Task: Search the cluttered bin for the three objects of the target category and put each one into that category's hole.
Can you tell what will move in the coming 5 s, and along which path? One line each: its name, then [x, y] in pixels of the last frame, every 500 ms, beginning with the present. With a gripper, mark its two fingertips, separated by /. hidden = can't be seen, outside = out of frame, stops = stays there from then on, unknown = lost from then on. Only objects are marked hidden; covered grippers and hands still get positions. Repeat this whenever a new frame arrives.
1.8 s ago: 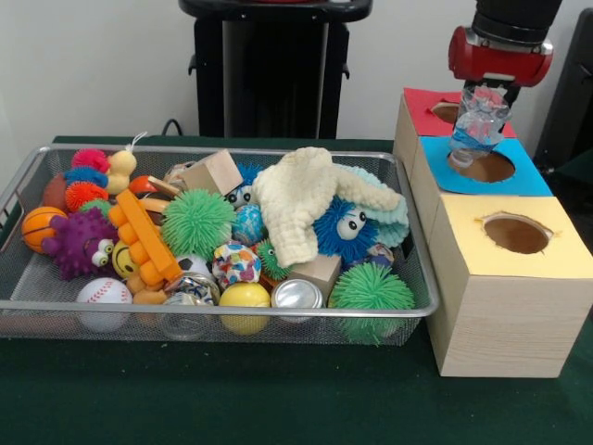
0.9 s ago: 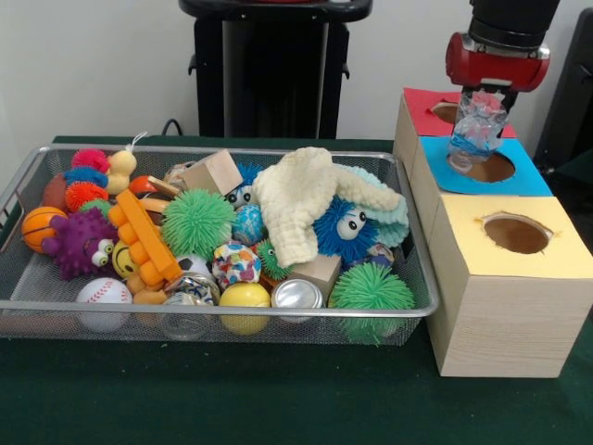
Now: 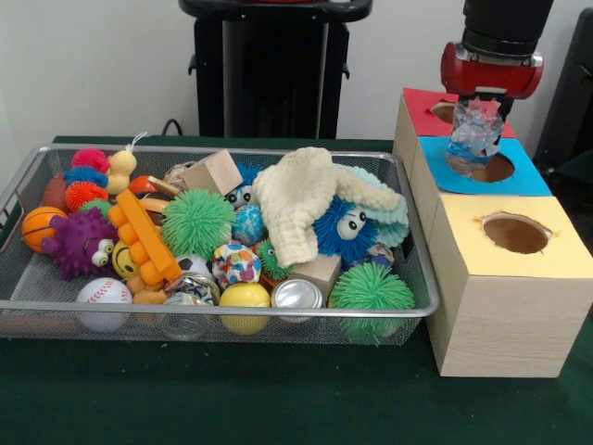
crushed clear plastic bottle: [473, 136] [462, 133] [458, 131] [465, 133] [480, 137] hidden hidden hidden hidden hidden hidden
gripper: [477, 149]/[458, 147] [469, 145]/[449, 144] [463, 143]/[444, 142] [467, 143]/[448, 142] [484, 146]/[466, 145] [488, 150]/[457, 149] [490, 148]/[459, 147] [486, 148]/[455, 146] [429, 144]/[396, 140] [391, 143]/[358, 138] [384, 157]/[351, 152]

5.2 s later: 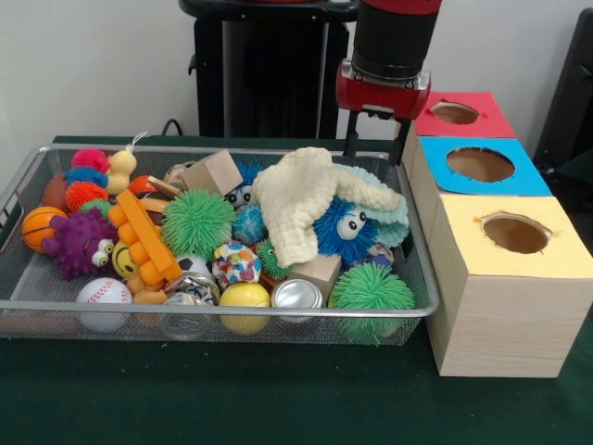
mint green cloth: [363, 199] [363, 200] [363, 200] [358, 200] [346, 196] [347, 194] [348, 189] [344, 169] [332, 131] [316, 103] [295, 92]
pale yellow cloth: [308, 197] [308, 197] [307, 197] [304, 196] [296, 194] [298, 193] [299, 191] [304, 182] [307, 174] [301, 179] [295, 187]
gripper: [382, 164]/[350, 159] [378, 176]/[346, 171] [375, 182]/[344, 177] [350, 194]/[320, 189] [322, 196]/[293, 191] [320, 191]/[308, 190] [317, 188]/[317, 188] [324, 158]/[324, 158] [323, 102]/[323, 102] [307, 75]/[307, 75] [296, 65]/[296, 65]

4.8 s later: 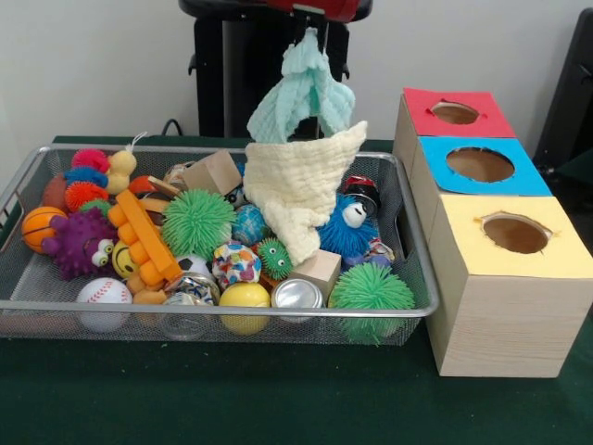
mint green cloth: [303, 94] [284, 90] [172, 98] [132, 111] [142, 128] [159, 197] [169, 238] stops
pale yellow cloth: [297, 185] [292, 190] [286, 190] stops
gripper: [300, 69]/[300, 69] [274, 62]/[274, 62] [179, 64]/[179, 64] [130, 77]/[130, 77] [143, 90]/[143, 90] [167, 111]/[129, 103] [177, 117]/[137, 110] [208, 115]/[168, 109] [286, 124]/[246, 120] [327, 129]/[289, 126] [315, 131]/[278, 127]

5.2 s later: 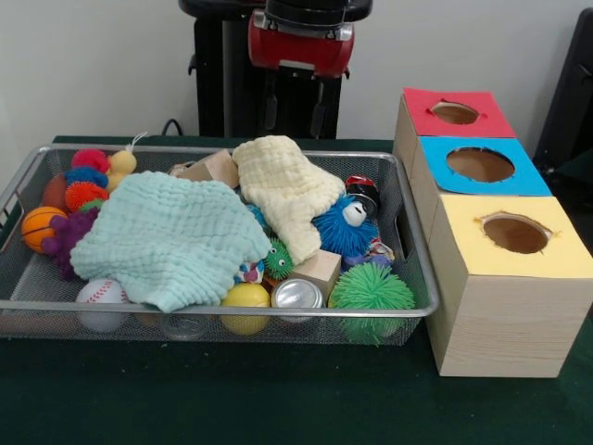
pale yellow cloth: [286, 190] [286, 190] [286, 190] [287, 192] [285, 191] [285, 191] [289, 193] [288, 194] [288, 193] [304, 206] [305, 208]
gripper: [305, 133]/[269, 128] [306, 163]/[270, 158] [303, 181]/[269, 177] [301, 193]/[269, 188] [292, 194]/[292, 194] [294, 195]/[294, 195] [303, 196]/[284, 193] [303, 198]/[271, 193] [305, 198]/[273, 192] [312, 258]/[280, 252] [301, 260]/[292, 258]

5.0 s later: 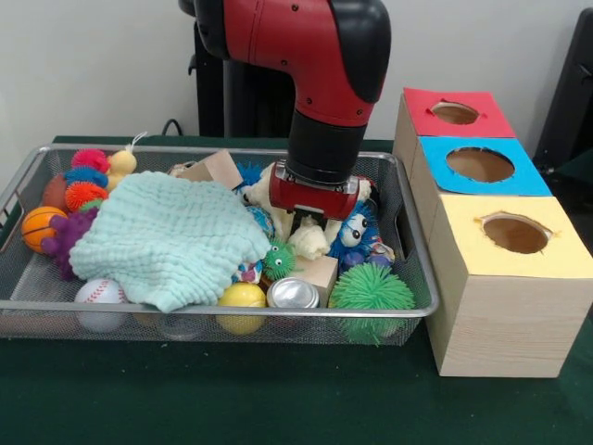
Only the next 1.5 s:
gripper: [302, 260]/[291, 258] [299, 259]/[294, 258] [297, 250]/[292, 249] [274, 233]/[269, 232]

